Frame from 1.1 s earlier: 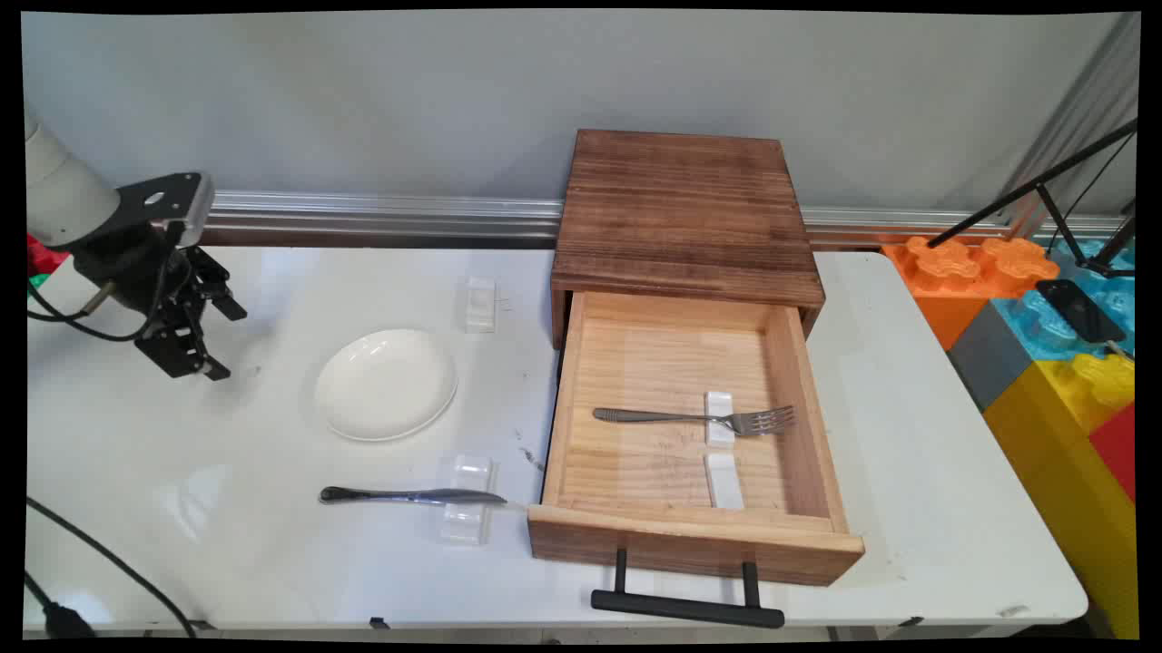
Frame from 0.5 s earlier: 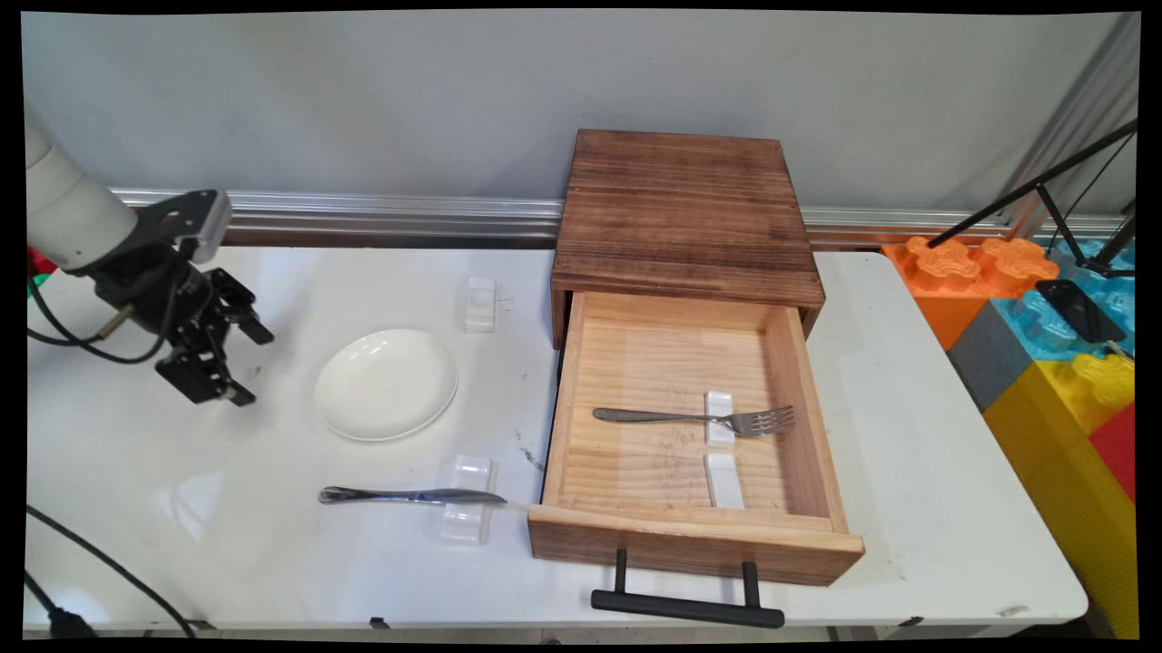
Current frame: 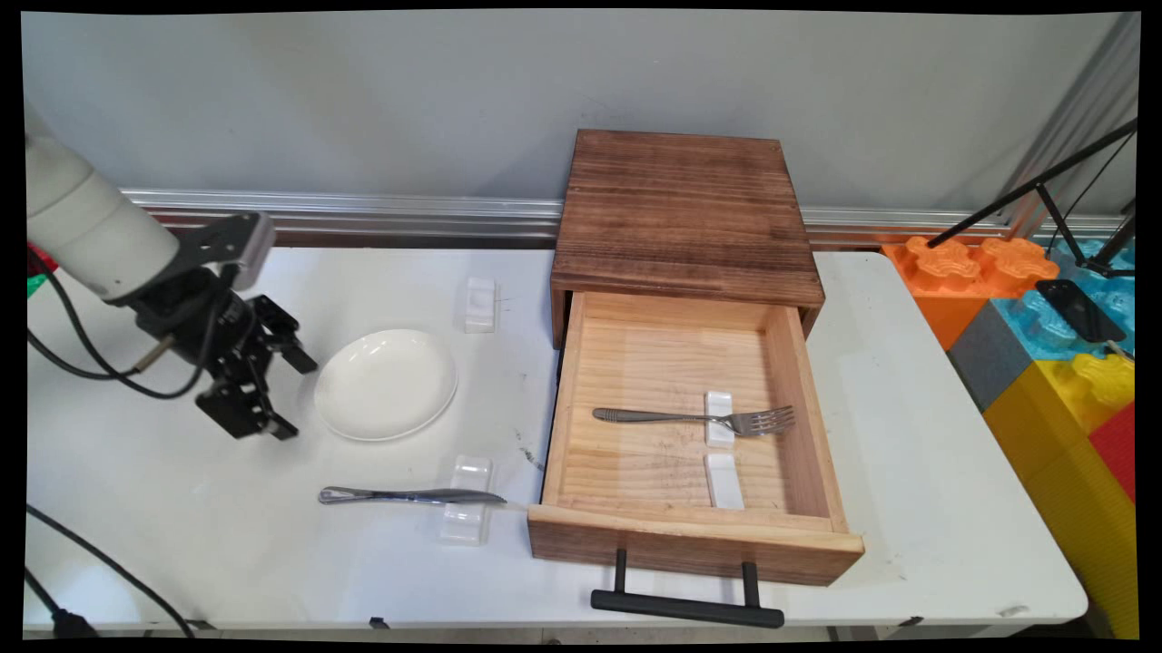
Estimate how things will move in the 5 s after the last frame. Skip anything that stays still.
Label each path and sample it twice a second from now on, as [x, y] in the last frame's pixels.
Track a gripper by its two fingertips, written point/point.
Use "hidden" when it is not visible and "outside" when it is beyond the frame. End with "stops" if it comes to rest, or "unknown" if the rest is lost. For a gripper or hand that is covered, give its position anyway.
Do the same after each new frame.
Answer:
silver table knife: [412, 495] [412, 495] [412, 495] [412, 495] [412, 495] [412, 494] [411, 492] [410, 489] [406, 480] [397, 458] [394, 431]
black robot gripper: [290, 432]/[310, 366] [331, 466]/[352, 397] [364, 494]/[385, 423] [384, 513]/[403, 442] [397, 522]/[413, 452] [404, 518]/[417, 462] [411, 509]/[419, 474] [417, 500]/[421, 484] [413, 492]/[417, 474] [402, 470]/[408, 453] [399, 444]/[405, 425]

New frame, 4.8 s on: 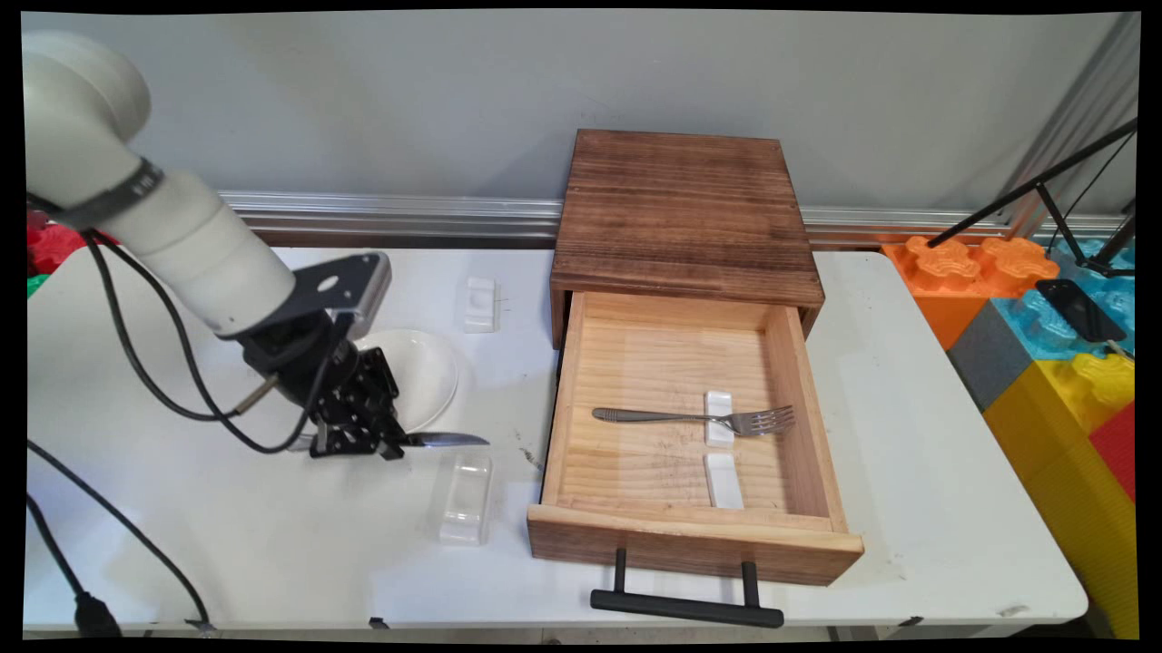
silver table knife: [389, 441] [402, 416] [416, 391] [490, 385] [579, 387] [629, 406] [666, 430] [702, 454] [699, 463] [693, 472] [688, 479]
black robot gripper: [394, 453]/[399, 435] [408, 430]/[413, 411] [421, 406]/[427, 386] [494, 403]/[499, 381] [580, 404]/[584, 382] [629, 421]/[631, 400] [665, 443]/[665, 423] [700, 465]/[699, 446] [697, 473]/[696, 456] [691, 481]/[691, 464] [686, 488]/[686, 472]

